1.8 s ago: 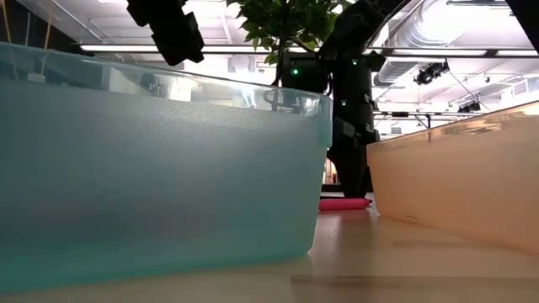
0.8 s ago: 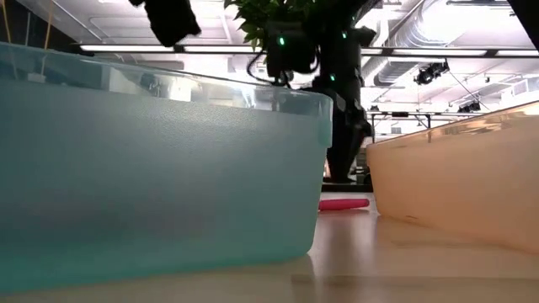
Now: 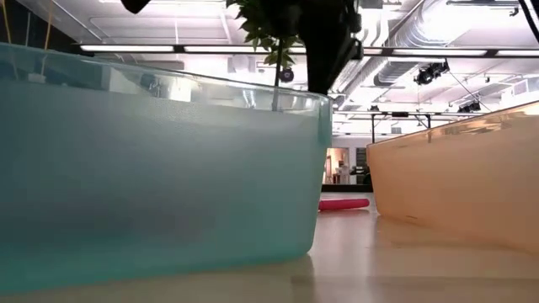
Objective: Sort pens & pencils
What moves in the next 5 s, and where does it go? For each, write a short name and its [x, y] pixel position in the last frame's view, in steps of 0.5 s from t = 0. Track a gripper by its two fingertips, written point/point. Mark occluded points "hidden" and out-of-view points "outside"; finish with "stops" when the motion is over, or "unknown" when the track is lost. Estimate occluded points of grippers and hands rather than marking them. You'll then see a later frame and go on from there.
black pen: [286, 96] [277, 42] hidden hidden hidden hidden hidden hidden hidden hidden hidden
robot's right gripper: [318, 99]/[318, 99] [314, 53]/[314, 53] [300, 6]/[300, 7] outside outside outside outside outside outside outside outside

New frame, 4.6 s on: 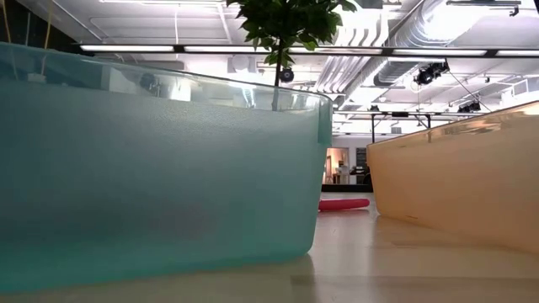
black pen: hidden hidden hidden hidden hidden hidden hidden hidden [72, 45] [84, 246] [94, 257]
robot's left gripper: outside outside outside outside outside outside outside outside [59, 30]/[51, 21] [87, 42]/[63, 13] outside

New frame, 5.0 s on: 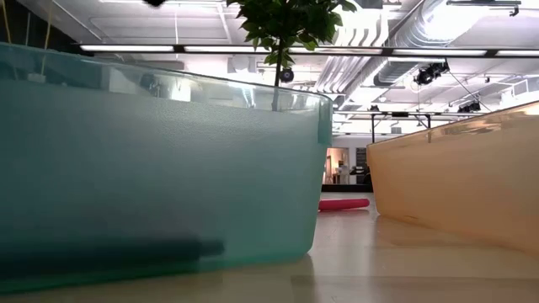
robot's right gripper: outside outside [322, 48]/[327, 64] [317, 90]/[320, 104] [318, 117]/[320, 127] [323, 143]/[323, 152] [328, 169]/[327, 174] [331, 176]/[329, 179] [339, 183]/[336, 186] [346, 198]/[342, 200] [346, 204]/[342, 205]

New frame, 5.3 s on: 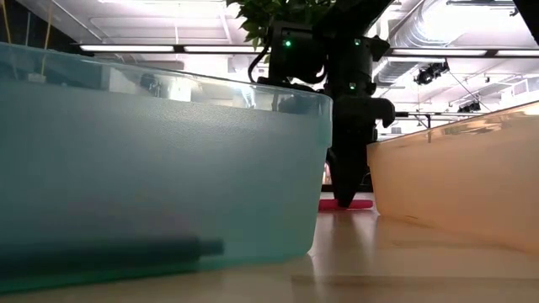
pink pen: [328, 205] [305, 167] [282, 129] [270, 71] [280, 3] hidden hidden hidden hidden hidden hidden
robot's right gripper: [344, 204]/[341, 205] [324, 191]/[324, 191] [287, 135]/[287, 136] [294, 88]/[294, 90] outside outside outside outside outside outside outside

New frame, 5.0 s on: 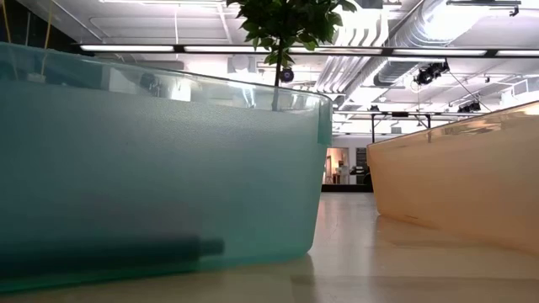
pink pen: hidden hidden hidden hidden hidden hidden hidden [44, 29] [87, 169] [97, 237] [97, 237]
robot's left gripper: outside outside outside outside outside outside outside [88, 6]/outside [109, 21]/outside [184, 13]/outside outside

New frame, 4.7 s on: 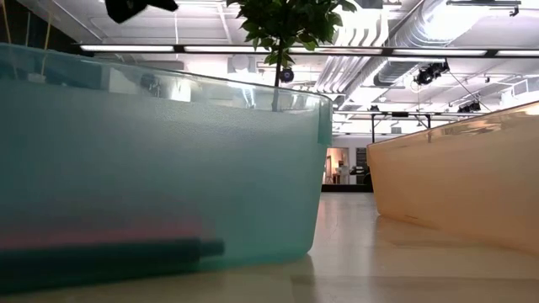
robot's left gripper: outside [158, 6]/outside [126, 18]/[125, 11] [111, 42]/[108, 33] [137, 74]/[135, 66] [154, 125]/[154, 120] [160, 147]/[158, 144] [155, 163]/[153, 162] [152, 163]/[151, 161] [150, 165]/[149, 164] [163, 162]/[162, 161]
robot's right gripper: outside outside outside/[347, 4] [299, 16]/[305, 34] [301, 35]/[308, 51] [309, 44]/[315, 61] [315, 53]/[321, 68] [316, 56]/[322, 71] [316, 54]/[323, 69] [317, 53]/[324, 68] [320, 53]/[328, 68]

